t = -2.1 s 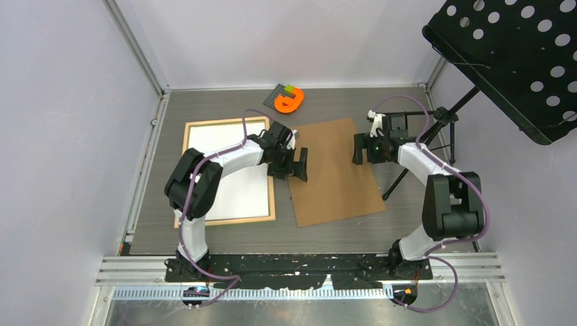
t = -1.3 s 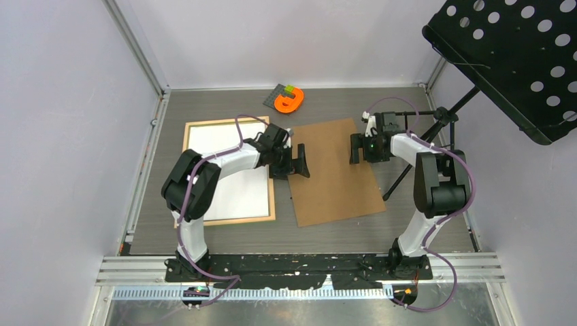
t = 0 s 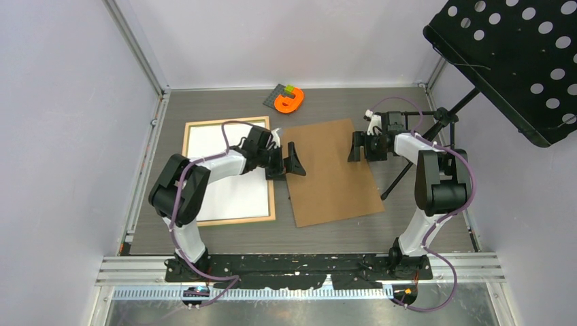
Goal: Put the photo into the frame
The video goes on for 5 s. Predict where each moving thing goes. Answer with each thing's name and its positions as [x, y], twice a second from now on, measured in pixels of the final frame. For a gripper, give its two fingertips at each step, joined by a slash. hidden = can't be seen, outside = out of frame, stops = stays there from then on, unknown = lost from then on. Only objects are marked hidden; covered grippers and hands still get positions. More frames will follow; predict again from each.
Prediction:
brown backing board: [328, 171] [324, 170] [323, 166] [321, 163] [318, 161] [314, 159] [307, 158] [302, 158] [294, 159] [286, 168] [287, 173]
robot's left gripper: [288, 178]/[306, 173] [282, 180]/[301, 176] [281, 180]/[301, 176] [281, 180]/[301, 176] [287, 176]/[305, 173] [292, 172]/[309, 170] [288, 165]/[303, 162] [274, 155]/[288, 152] [273, 140]/[287, 132] [273, 147]/[287, 134] [268, 156]/[277, 149]
robot's right gripper: [348, 160]/[365, 160] [345, 160]/[360, 160] [345, 148]/[359, 147] [343, 143]/[355, 140] [337, 136]/[345, 133] [323, 133]/[328, 129] [307, 140]/[310, 135] [298, 144]/[301, 139] [293, 145]/[296, 139] [290, 150]/[292, 142] [301, 149]/[307, 143]

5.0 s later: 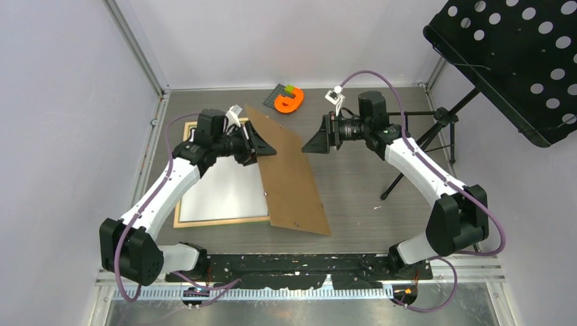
brown backing board: [288, 173] [289, 172] [282, 169] [276, 170] [270, 171] [266, 171] [264, 170] [261, 169] [260, 169] [249, 168] [231, 163]
robot's left gripper: [268, 157]/[276, 151] [266, 156]/[266, 156] [257, 152]/[258, 152] [242, 153]/[242, 152] [238, 155]/[238, 155] [237, 154]/[237, 154] [234, 156]/[235, 156] [231, 155]/[232, 155] [231, 157]/[232, 156] [220, 153]/[220, 153] [202, 151]/[202, 151]
robot's right gripper: [302, 150]/[308, 145] [309, 160]/[317, 156] [319, 161]/[328, 158] [321, 159]/[330, 157] [307, 170]/[315, 170] [304, 175]/[311, 175] [297, 175]/[303, 175] [297, 173]/[301, 174] [297, 168]/[300, 169] [297, 166]/[302, 167] [298, 147]/[309, 147]

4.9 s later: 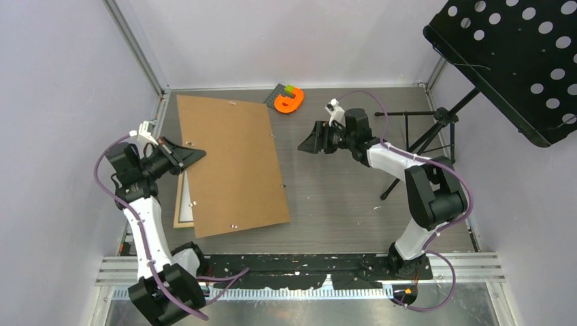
brown backing board: [233, 163] [221, 159] [214, 151] [210, 151] [208, 151] [208, 153] [207, 154] [223, 158] [249, 151] [267, 152] [275, 154]
wooden picture frame with white sheet: [225, 170] [225, 170] [225, 170] [225, 170] [225, 170] [242, 171] [263, 172] [287, 167] [291, 167] stops
robot's left gripper: [204, 151]/[204, 151] [187, 150]/[187, 150] [180, 142]/[180, 142] [177, 139]/[177, 138] [176, 139]/[176, 139] [176, 140]/[176, 140] [176, 143]/[176, 142] [194, 147]/[195, 147] [221, 135]/[221, 135] [242, 134]/[242, 134] [249, 135]/[249, 135]
robot's right gripper: [298, 149]/[309, 148] [278, 161]/[292, 158] [266, 169]/[278, 165] [267, 167]/[275, 165] [266, 166]/[273, 164] [270, 164]/[274, 164] [301, 161]/[305, 161] [330, 161]/[334, 161] [335, 153]/[349, 155] [331, 128]/[345, 125] [315, 132]/[325, 127]

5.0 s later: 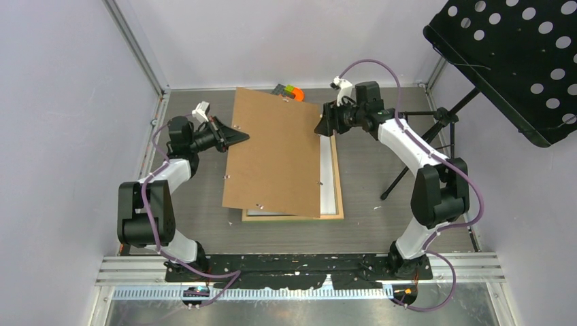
brown backing board: [275, 154] [275, 155] [277, 159] [280, 163] stops
robot's left gripper: [249, 135]/[249, 135] [249, 136]/[249, 136] [250, 142]/[250, 142] [256, 146]/[256, 146] stops
robot's right gripper: [315, 131]/[326, 127] [309, 142]/[319, 137] [311, 141]/[321, 135] [313, 141]/[322, 136] [314, 145]/[323, 140] [315, 151]/[324, 146] [314, 153]/[323, 148] [314, 157]/[323, 152] [320, 157]/[330, 153] [324, 180]/[333, 174] [319, 197]/[326, 189]

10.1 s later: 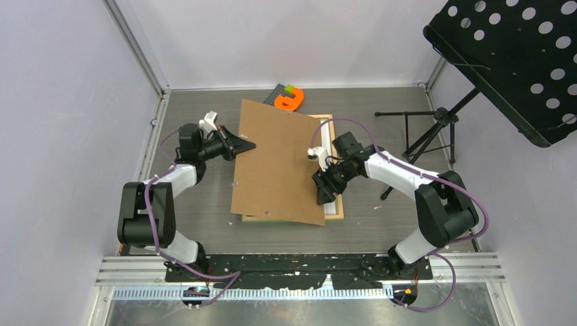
brown backing board: [279, 163] [281, 160] [283, 159] [284, 159] [289, 157] stops
robot's left gripper: [254, 144]/[254, 144] [256, 143]/[256, 143] [256, 142]/[256, 142] [258, 142]/[259, 142] [264, 139]/[264, 139] stops
robot's right gripper: [318, 203]/[324, 194] [320, 200]/[326, 192] [327, 190]/[335, 182] [338, 179]/[347, 175] [343, 175]/[353, 171] stops

